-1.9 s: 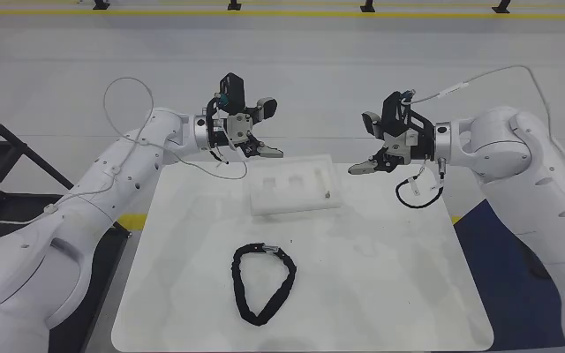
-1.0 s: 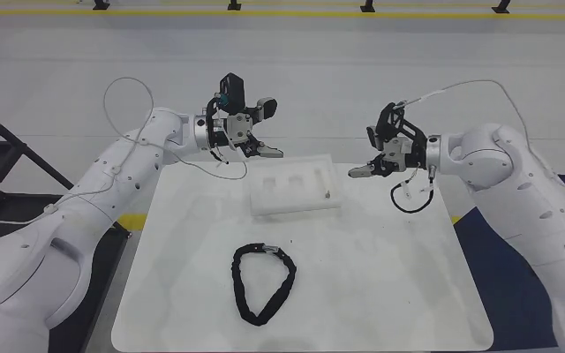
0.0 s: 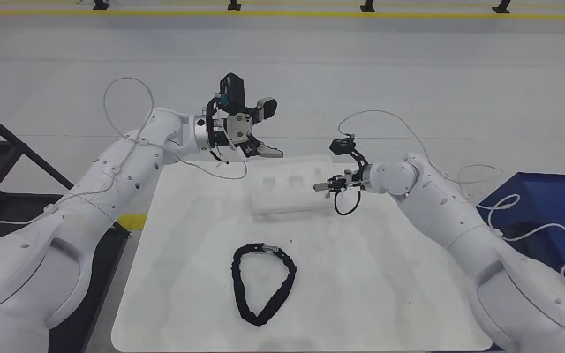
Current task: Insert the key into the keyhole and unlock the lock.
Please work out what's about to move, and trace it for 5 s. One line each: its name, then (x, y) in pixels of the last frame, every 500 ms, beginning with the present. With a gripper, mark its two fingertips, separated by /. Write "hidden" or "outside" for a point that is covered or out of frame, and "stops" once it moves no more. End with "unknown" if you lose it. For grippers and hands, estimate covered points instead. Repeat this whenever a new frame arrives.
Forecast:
small metal key: (327, 195) hidden hidden hidden (326, 195) (324, 196) (323, 191) (321, 182) (316, 183) (333, 185) (355, 188)
robot's right gripper: (313, 188)/(343, 179) (305, 195)/(337, 189) (305, 195)/(337, 189) (302, 202)/(336, 192) (308, 200)/(328, 194) (321, 200)/(326, 199) (323, 194)/(323, 194) (320, 183)/(320, 183) (316, 180)/(316, 180) (328, 199)/(328, 198) (361, 191)/(361, 190)

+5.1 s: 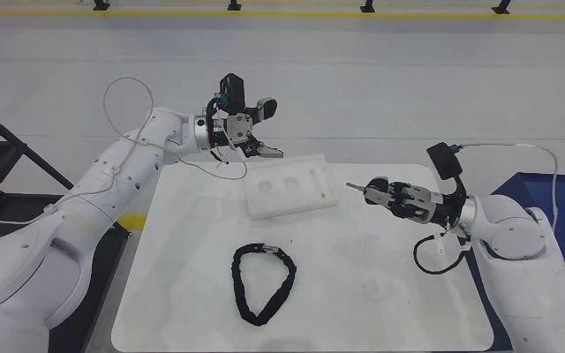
robot's left gripper: (276, 103)/(283, 157) (276, 103)/(283, 157) (266, 116)/(277, 165) (262, 161)/(267, 208) (261, 194)/(257, 242) (259, 205)/(253, 253) (259, 205)/(253, 253) (263, 213)/(258, 261) (268, 221)/(260, 268) (272, 240)/(267, 263) (272, 249)/(272, 250)

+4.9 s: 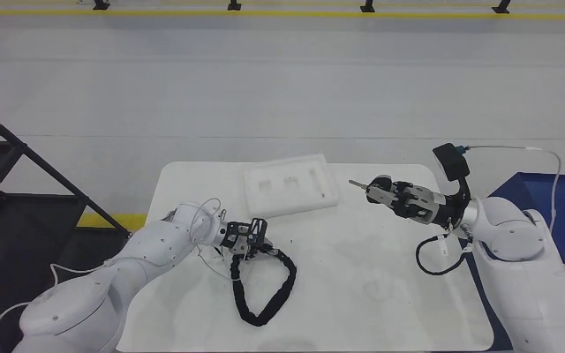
small metal key: (362, 186) (362, 186) (337, 205) (335, 210) (334, 214) (330, 216) (325, 217) (321, 218) (320, 219) stops
black chain lock: (263, 284) (265, 280) (274, 258) (277, 245) (281, 233) (285, 234) (290, 235) (295, 236) stops
robot's left gripper: (271, 250)/(271, 252) (277, 242)/(277, 243) (286, 220)/(286, 221) (291, 211)/(291, 213) (289, 209)/(289, 211) (299, 213)/(299, 216) (302, 212)/(302, 214) (305, 215)/(305, 217) stops
robot's right gripper: (365, 190)/(365, 189) (365, 190)/(365, 189) (341, 208)/(341, 208) (333, 219)/(333, 219) (335, 216)/(335, 216) (328, 219)/(329, 219) (320, 219)/(320, 219) (321, 220)/(321, 220) stops

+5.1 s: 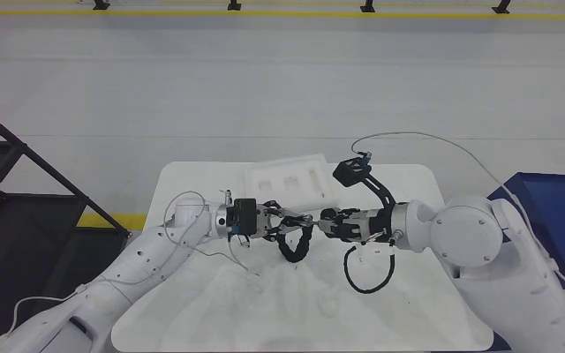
robot's left gripper: (305, 219)/(305, 221) (305, 221)/(305, 223) (306, 225)/(306, 227) (305, 225)/(305, 227) (306, 230)/(306, 232) (306, 229)/(306, 232) (307, 230)/(306, 232) (307, 229)/(307, 232) (307, 230)/(307, 232) (304, 222)/(304, 224) (299, 212)/(299, 214)
robot's right gripper: (317, 224)/(318, 224) (315, 225)/(315, 225) (313, 228)/(313, 228) (316, 242)/(317, 241) (315, 237)/(315, 237) (314, 239)/(314, 238) (315, 236)/(315, 236) (311, 236)/(311, 235) (309, 234)/(310, 234) (298, 229)/(330, 208) (309, 256)/(334, 205)

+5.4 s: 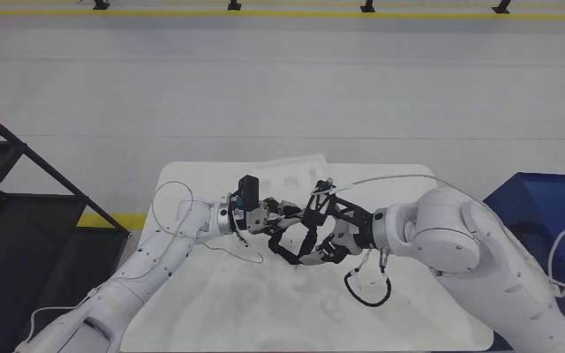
small metal key: (305, 214) (306, 215) (307, 214) (309, 215) (311, 219) (311, 223) (309, 225) (308, 225) (311, 232) (316, 258) (329, 282)
black chain lock: (292, 237) (292, 238) (291, 238) (291, 238) (291, 240) (290, 241) (290, 242) (292, 243) (301, 248) (300, 256) (301, 262)
robot's left gripper: (302, 213)/(302, 215) (305, 216)/(305, 218) (298, 213)/(298, 215) (300, 215)/(300, 217) (303, 222)/(303, 224) (304, 224)/(304, 226) (304, 225)/(304, 227) (305, 227)/(305, 229) (304, 231)/(304, 233) (311, 260)/(311, 262) (311, 229)/(309, 272)
robot's right gripper: (301, 265)/(323, 209) (297, 267)/(319, 212) (315, 259)/(335, 201) (316, 258)/(335, 201) (324, 264)/(322, 197) (323, 244)/(318, 204) (317, 227)/(315, 218) (312, 221)/(312, 220) (311, 235)/(320, 198) (324, 245)/(345, 187) (329, 247)/(349, 195)

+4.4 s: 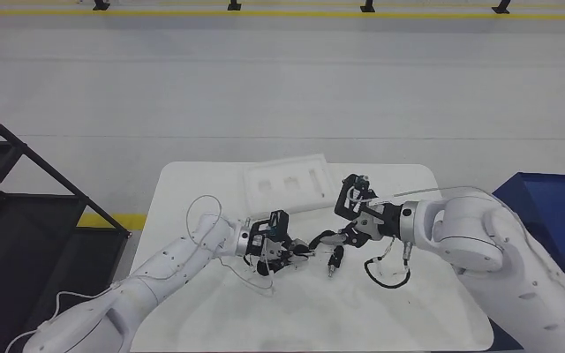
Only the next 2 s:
small metal key: (313, 252) (328, 282) stops
robot's left gripper: (309, 254)/(309, 255) (313, 243)/(310, 279) (294, 173)/(291, 225) (274, 125)/(272, 184) (267, 116)/(268, 173)
robot's right gripper: (322, 245)/(342, 187) (328, 247)/(348, 193) (335, 223)/(353, 172) (348, 188)/(363, 132) (347, 183)/(360, 127)

